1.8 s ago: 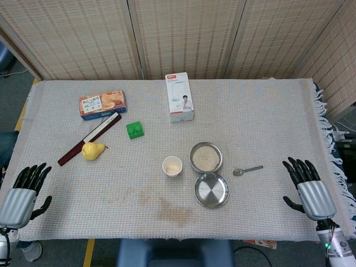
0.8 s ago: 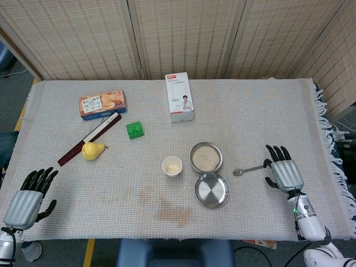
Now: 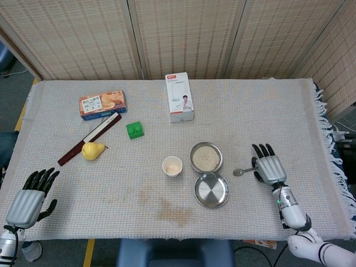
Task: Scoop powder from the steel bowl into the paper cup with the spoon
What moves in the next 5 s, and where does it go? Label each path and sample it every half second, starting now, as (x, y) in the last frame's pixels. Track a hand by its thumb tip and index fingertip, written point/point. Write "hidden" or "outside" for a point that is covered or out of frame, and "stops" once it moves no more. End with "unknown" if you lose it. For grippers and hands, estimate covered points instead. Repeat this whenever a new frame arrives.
small metal spoon: (248, 170) (248, 170) (248, 171) (248, 171) (246, 173) (245, 170) (244, 170) (243, 169) (243, 167) (235, 154) (222, 149)
right robot hand: (255, 172)/(254, 166) (253, 172)/(251, 167) (251, 173)/(250, 168) (250, 173)/(249, 169) (249, 174)/(249, 170) (248, 172)/(248, 168) (247, 171)/(246, 168) (246, 171)/(246, 167) (247, 169)/(247, 165) (239, 156)/(239, 152) (224, 150)/(222, 146)

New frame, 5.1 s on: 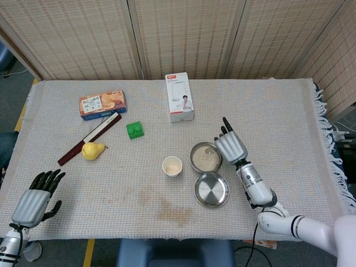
small metal spoon: (219, 148) (215, 152) (214, 155) (215, 157) (214, 158) (213, 157) (212, 157) (198, 157) (185, 159) (182, 160) (180, 162)
right robot hand: (221, 150)/(219, 145) (215, 155)/(212, 151) (212, 158)/(211, 154) (215, 159)/(214, 155) (216, 160)/(215, 156) (217, 159)/(216, 154) (216, 159)/(215, 155) (203, 159)/(203, 154) (191, 161)/(190, 156) (187, 161)/(186, 157) (185, 163)/(182, 159)

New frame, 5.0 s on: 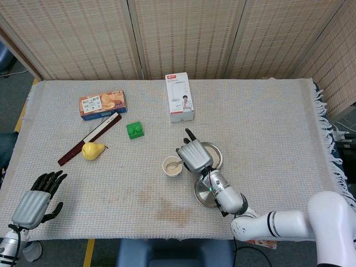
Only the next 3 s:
small metal spoon: (180, 162) (182, 159) (183, 160) (199, 162) (215, 182) (213, 189) (215, 188)
right robot hand: (185, 163)/(182, 159) (181, 161)/(179, 158) (184, 162)/(181, 158) (204, 163)/(203, 159) (217, 184)/(216, 179) (217, 190)/(214, 184) (217, 188)/(210, 175)

